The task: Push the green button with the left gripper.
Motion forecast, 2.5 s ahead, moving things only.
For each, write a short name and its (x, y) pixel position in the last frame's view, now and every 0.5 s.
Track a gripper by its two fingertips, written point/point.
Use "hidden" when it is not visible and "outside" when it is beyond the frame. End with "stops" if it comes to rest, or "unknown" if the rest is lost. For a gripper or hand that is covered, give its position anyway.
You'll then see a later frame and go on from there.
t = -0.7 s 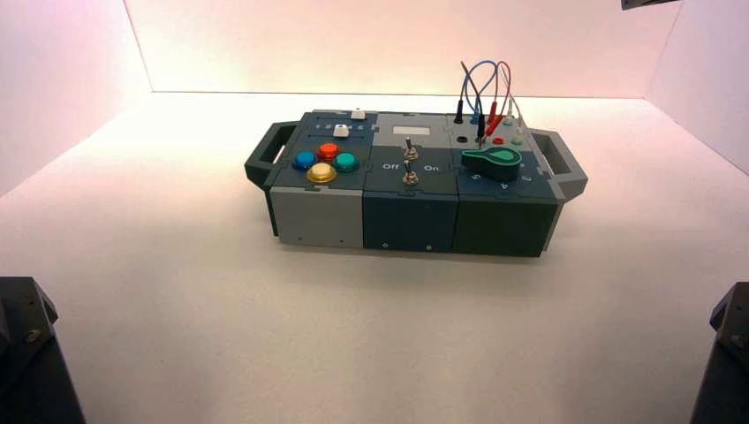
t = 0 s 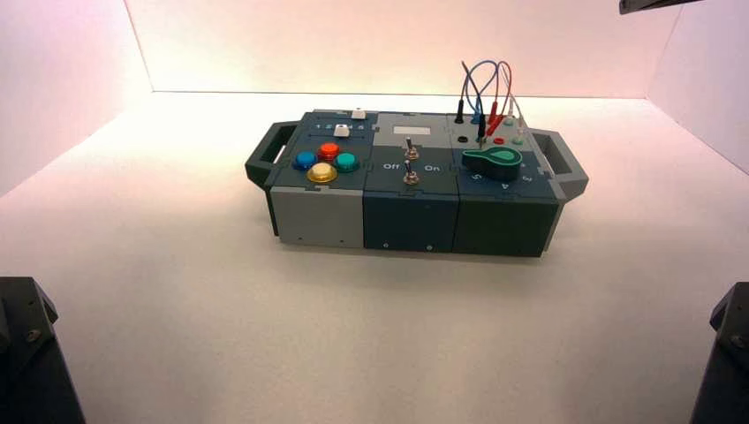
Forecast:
left gripper: outside (289, 46)/(296, 42) (329, 113)/(336, 109) (346, 146)/(352, 144) (347, 162)/(353, 161) (335, 166)/(342, 165)
right gripper: (621, 14)/(619, 7) (611, 39)/(609, 32) (610, 40)/(607, 33) (610, 39)/(608, 32) stops

